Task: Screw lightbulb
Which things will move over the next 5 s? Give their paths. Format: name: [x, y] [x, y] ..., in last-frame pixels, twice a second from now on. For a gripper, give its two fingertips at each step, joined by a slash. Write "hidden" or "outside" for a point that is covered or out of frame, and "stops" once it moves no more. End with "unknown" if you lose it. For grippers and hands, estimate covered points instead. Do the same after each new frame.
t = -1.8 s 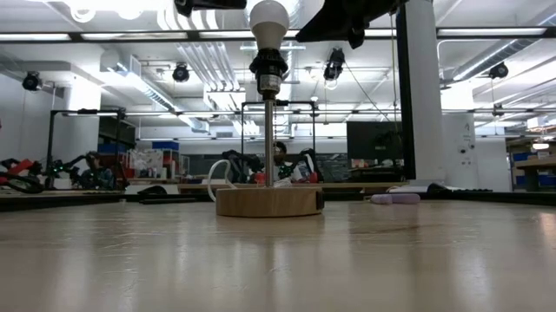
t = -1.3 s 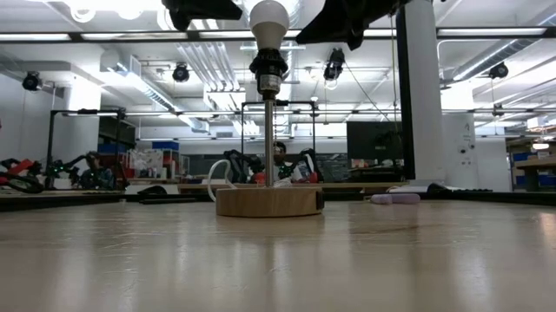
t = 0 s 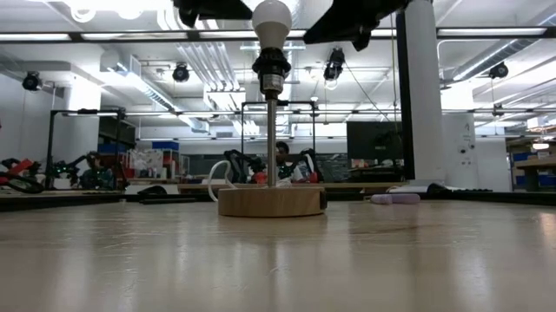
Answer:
robot's left gripper: [250, 19]/[250, 19] [256, 5]/[256, 5] outside [246, 4]/[246, 4] [249, 4]/[249, 4] [254, 16]/[254, 16] [251, 22]/[251, 22] [252, 21]/[252, 21] [247, 26]/[247, 26] [249, 29]/[249, 29] [254, 21]/[254, 21]
robot's right gripper: [305, 39]/[305, 39] [303, 37]/[303, 37] [303, 38]/[303, 38] [310, 53]/[310, 53] [300, 39]/[300, 39] [291, 36]/[291, 36] [292, 32]/[292, 32] [291, 27]/[291, 27] [297, 36]/[297, 36] [291, 3]/[291, 3] [289, 15]/[289, 15]

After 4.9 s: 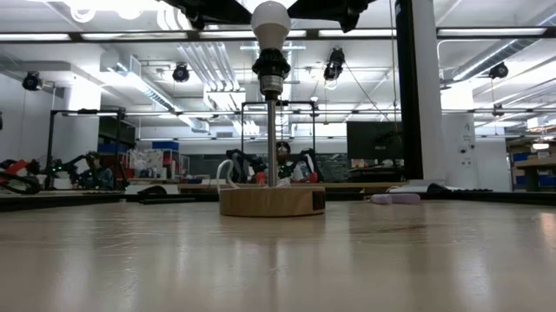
robot's left gripper: [253, 23]/[253, 23] [258, 20]/[258, 20] [256, 14]/[256, 14] [244, 24]/[244, 24] [257, 36]/[257, 36] [245, 36]/[245, 36] [255, 28]/[255, 28] [252, 15]/[252, 15] [245, 31]/[245, 31] [253, 34]/[253, 34] [253, 35]/[253, 35]
robot's right gripper: [289, 13]/[289, 13] [289, 18]/[289, 18] [293, 26]/[293, 26] [299, 30]/[299, 30] [292, 22]/[292, 22] [299, 30]/[299, 30] [289, 16]/[289, 16] [298, 38]/[298, 38] [296, 25]/[296, 25] [291, 13]/[291, 13] [290, 13]/[290, 13]

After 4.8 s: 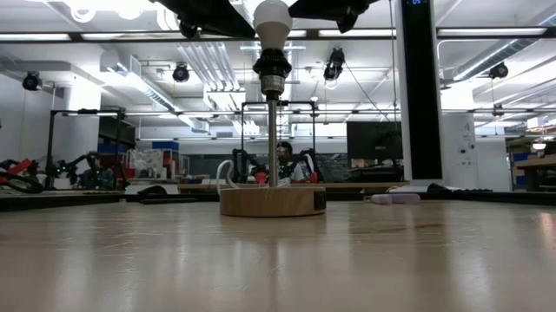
robot's left gripper: [253, 35]/[253, 35] [253, 35]/[253, 35] [255, 34]/[255, 34] [253, 36]/[253, 36] [253, 36]/[253, 36] [250, 28]/[250, 28] [246, 33]/[246, 33] [248, 35]/[248, 35] [257, 27]/[257, 27] [242, 33]/[242, 33] [255, 29]/[255, 29]
robot's right gripper: [290, 12]/[290, 12] [290, 15]/[290, 15] [296, 28]/[296, 28] [295, 17]/[295, 17] [290, 8]/[290, 8] [291, 8]/[291, 8] [291, 9]/[291, 9] [288, 2]/[288, 2] [290, 13]/[290, 13] [305, 35]/[305, 35] [295, 17]/[295, 17]

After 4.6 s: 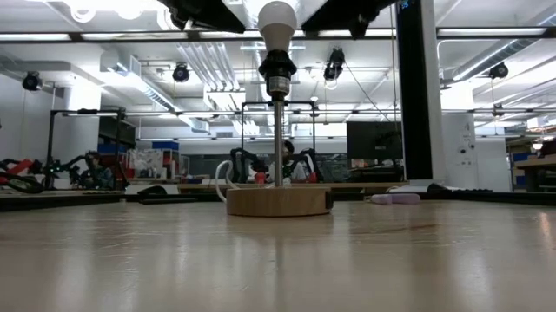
robot's left gripper: [243, 31]/[243, 31] [256, 27]/[256, 27] [245, 27]/[245, 27] [261, 19]/[261, 19] [249, 15]/[249, 15] [265, 17]/[265, 17] [258, 11]/[258, 11] [264, 27]/[264, 27] [258, 23]/[258, 23] [257, 33]/[257, 33] [262, 25]/[262, 25]
robot's right gripper: [304, 30]/[304, 30] [297, 22]/[297, 22] [307, 33]/[307, 33] [297, 28]/[297, 28] [307, 30]/[307, 30] [297, 25]/[297, 25] [306, 35]/[306, 35] [296, 18]/[296, 18] [303, 33]/[303, 33] [299, 16]/[299, 16] [303, 29]/[303, 29]

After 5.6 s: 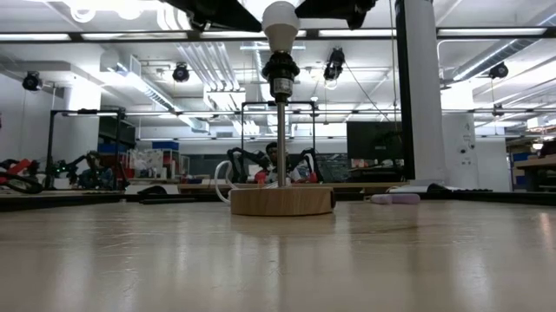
robot's left gripper: [260, 27]/[260, 27] [258, 28]/[258, 28] [261, 29]/[261, 29] [254, 33]/[254, 33] [260, 22]/[260, 22] [264, 16]/[264, 16] [266, 5]/[266, 5] [267, 5]/[267, 5] [259, 25]/[259, 25] [263, 32]/[263, 32] [261, 26]/[261, 26]
robot's right gripper: [297, 13]/[297, 13] [307, 28]/[307, 28] [296, 14]/[296, 14] [305, 28]/[305, 28] [295, 17]/[295, 17] [300, 24]/[300, 24] [296, 11]/[296, 11] [296, 10]/[296, 10] [299, 10]/[299, 10] [302, 20]/[302, 20] [314, 39]/[314, 39]

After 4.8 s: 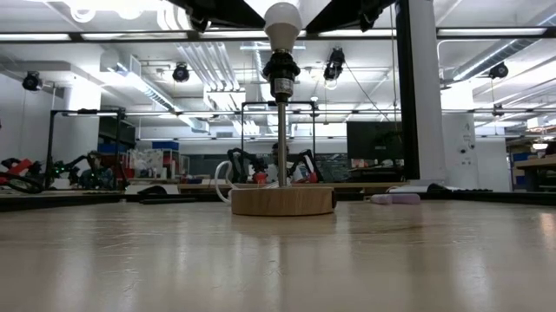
white light bulb: [282, 29] [280, 31] [280, 32] [280, 32] [280, 32] [280, 32] [280, 32] [280, 32] [279, 31] [275, 29] [299, 40]
robot's left gripper: [264, 24]/[264, 24] [259, 19]/[259, 19] [247, 37]/[247, 37] [251, 55]/[251, 55] [254, 56]/[254, 56] [255, 55]/[255, 55] [261, 46]/[261, 46] stops
robot's right gripper: [306, 27]/[306, 27] [323, 57]/[323, 57] [311, 54]/[311, 54] [303, 50]/[306, 56] [295, 31]/[303, 55] [285, 29]/[294, 54] [284, 26]/[294, 51] [284, 25]/[294, 50] [273, 31]/[283, 54] [270, 29]/[277, 46] [277, 33]/[282, 41]

